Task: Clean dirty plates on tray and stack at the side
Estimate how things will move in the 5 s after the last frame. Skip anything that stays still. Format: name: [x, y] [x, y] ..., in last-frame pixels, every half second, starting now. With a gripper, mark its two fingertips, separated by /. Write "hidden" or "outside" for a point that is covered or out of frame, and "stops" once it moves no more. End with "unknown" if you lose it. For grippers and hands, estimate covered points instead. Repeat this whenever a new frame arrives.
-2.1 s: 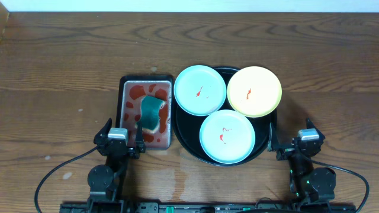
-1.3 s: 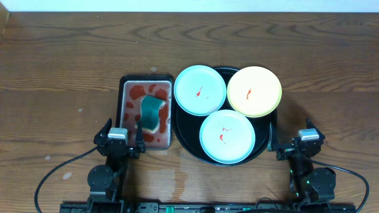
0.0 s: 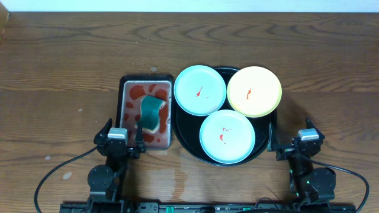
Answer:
robot's left gripper: [115, 119]/[142, 123] [120, 130]/[145, 131] [117, 128]/[143, 127] [117, 127]/[143, 124] [124, 101]/[145, 98] [142, 110]/[156, 109] [148, 114]/[155, 113] [151, 116]/[153, 116] [147, 117]/[149, 117] stops
robot's right gripper: [272, 124]/[304, 119] [268, 125]/[299, 121] [263, 124]/[292, 119] [254, 118]/[281, 114] [253, 118]/[279, 114] [252, 118]/[278, 115] [252, 118]/[278, 114] [251, 119]/[276, 116] [251, 121]/[267, 120] [246, 125]/[257, 124] [248, 126]/[254, 125]

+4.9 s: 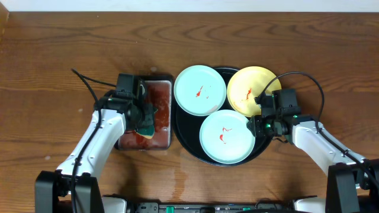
green and yellow sponge: [146, 120] [146, 120] [146, 118] [145, 107] [144, 95] [143, 87] [141, 78] [149, 98] [164, 101] [199, 107] [220, 120]
robot's left gripper: [147, 119]/[149, 119] [147, 119]/[149, 119] [147, 116]/[149, 116] [147, 111]/[149, 111] [146, 94]/[148, 94] [143, 75]/[145, 75] [143, 76]/[145, 76] [154, 99]/[155, 99] [156, 96]/[158, 96] [203, 105]/[204, 106] [229, 135]/[231, 136]

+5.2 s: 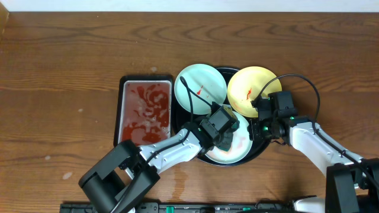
green and yellow sponge: [227, 126] [220, 120] [219, 121] [217, 123] [221, 122] [220, 125] [198, 119] [166, 112] [159, 112] stops
light blue plate: [225, 137] [224, 136] [223, 136] [223, 135] [223, 135] [223, 135] [223, 135] [222, 136] [221, 136] [224, 126] [227, 116]
robot's left gripper: [225, 135]/[227, 135] [217, 124]/[219, 125] [229, 134]/[230, 134] [215, 129]/[216, 129] [219, 127]/[221, 127] [215, 132]/[217, 132] [200, 123]/[202, 124] [158, 108]/[160, 108] [154, 110]/[155, 110] stops
robot's right gripper: [249, 129]/[249, 129] [248, 130]/[248, 130] [248, 130]/[248, 130] [247, 130]/[247, 130] [247, 130]/[247, 130] [247, 130]/[248, 130] [247, 130]/[250, 130] [246, 131]/[247, 131] [245, 133]/[245, 133] [257, 117]/[257, 117] [252, 109]/[252, 109]

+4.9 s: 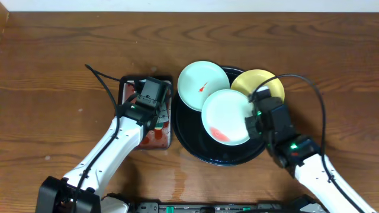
green and yellow sponge: [159, 112] [159, 112] [159, 112] [159, 112] [159, 112] [159, 112] [159, 112] [159, 112] [159, 112] [167, 113] [202, 120]
light blue plate: [229, 117] [223, 113] [230, 109] [248, 102] [285, 106] [318, 117] stops
yellow plate: [257, 95] [257, 95] [257, 95] [257, 95] [257, 95] [257, 95] [257, 95] [256, 97] [253, 105] [242, 120] [234, 135]
robot's left gripper: [154, 110]/[155, 110] [154, 110]/[156, 110] [154, 110]/[156, 110] [154, 110]/[156, 110] [154, 110]/[156, 110] [154, 110]/[156, 110] [154, 110]/[156, 110] [154, 111]/[155, 110] [154, 111]/[155, 111] [162, 111]/[164, 110] [205, 119]/[207, 119]
robot's right gripper: [255, 110]/[255, 110] [241, 106]/[241, 106] [243, 104]/[243, 104] [261, 99]/[261, 99] [315, 99]/[315, 99] [348, 122]/[348, 122] [302, 95]/[310, 100] [276, 96]/[281, 97] [280, 103]/[280, 103] [266, 118]/[266, 118] [258, 128]/[258, 128]

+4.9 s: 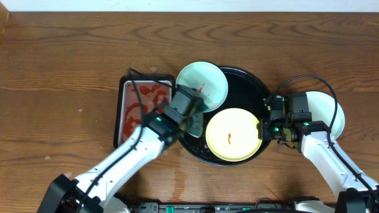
green and yellow sponge: [194, 118] [223, 128] [228, 131] [225, 127] [220, 127] [207, 123] [178, 114] [156, 111] [151, 113] stops
light blue plate: [202, 86] [203, 86] [205, 85] [208, 85] [212, 83] stops
robot's left gripper: [196, 117]/[198, 117] [231, 135]/[233, 135] [219, 138]/[221, 138] [228, 129]/[230, 129] [220, 137]/[221, 137] [213, 126]/[215, 127] [172, 111]/[174, 111] [150, 109]/[152, 109] [143, 114]/[159, 112] [147, 122]/[151, 122] [144, 117]/[155, 117]

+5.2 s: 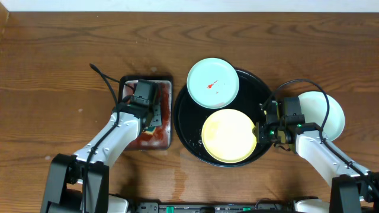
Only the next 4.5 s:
yellow plate: [229, 136] [229, 136] [229, 136] [229, 136] [228, 136] [226, 135] [223, 129] [231, 117] [241, 111] [236, 107]
robot's left gripper: [142, 116]/[158, 115] [142, 107]/[157, 106] [149, 110]/[150, 110] [135, 122]/[153, 120] [133, 130]/[151, 126] stops
robot's right gripper: [254, 131]/[259, 131] [254, 131]/[259, 131] [254, 131]/[258, 131] [251, 131]/[256, 131] [251, 135]/[254, 135] [251, 137]/[251, 137] [245, 129]/[245, 129] [259, 114]/[259, 114] [270, 110]/[270, 110] [263, 101]/[263, 101]

